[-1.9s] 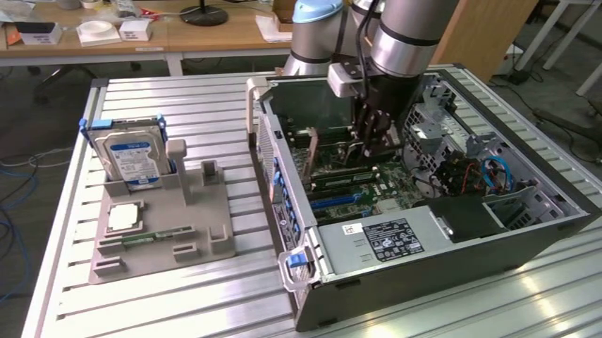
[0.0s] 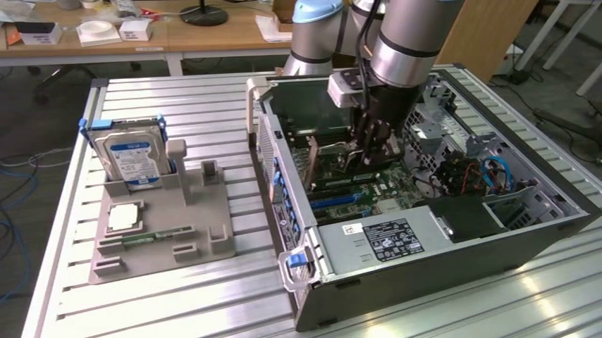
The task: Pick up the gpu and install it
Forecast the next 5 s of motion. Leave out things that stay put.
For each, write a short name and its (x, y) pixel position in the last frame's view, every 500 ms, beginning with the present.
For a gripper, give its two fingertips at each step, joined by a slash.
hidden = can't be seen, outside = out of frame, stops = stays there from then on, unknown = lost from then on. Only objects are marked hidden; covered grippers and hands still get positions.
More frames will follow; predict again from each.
graphics card: (350, 162) (348, 164) (347, 167) (345, 169) (343, 170) (343, 171) (342, 172) (342, 173) (341, 175) stops
gripper: (358, 161)/(363, 169) (354, 163)/(358, 171) (354, 166)/(358, 173) (354, 169)/(358, 177) (352, 171)/(356, 178) (352, 171)/(356, 178) (351, 172)/(354, 180) (350, 173)/(354, 181) (350, 175)/(353, 183) stops

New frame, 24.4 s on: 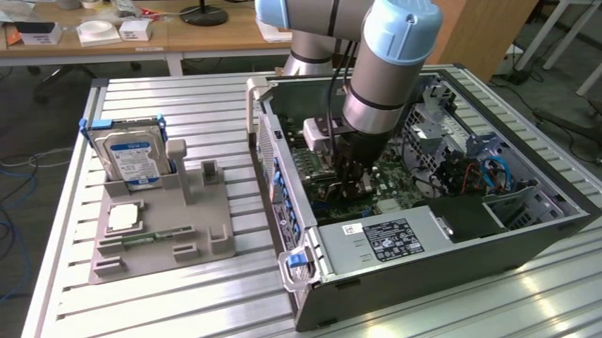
gripper: (339, 192)/(342, 199) (338, 192)/(342, 199) (338, 192)/(341, 199) (338, 193)/(341, 201) (338, 193)/(341, 201) (338, 193)/(341, 201) (338, 193)/(341, 201) (338, 190)/(342, 200) (339, 185)/(344, 196) (341, 180)/(345, 191) (342, 174)/(347, 185)

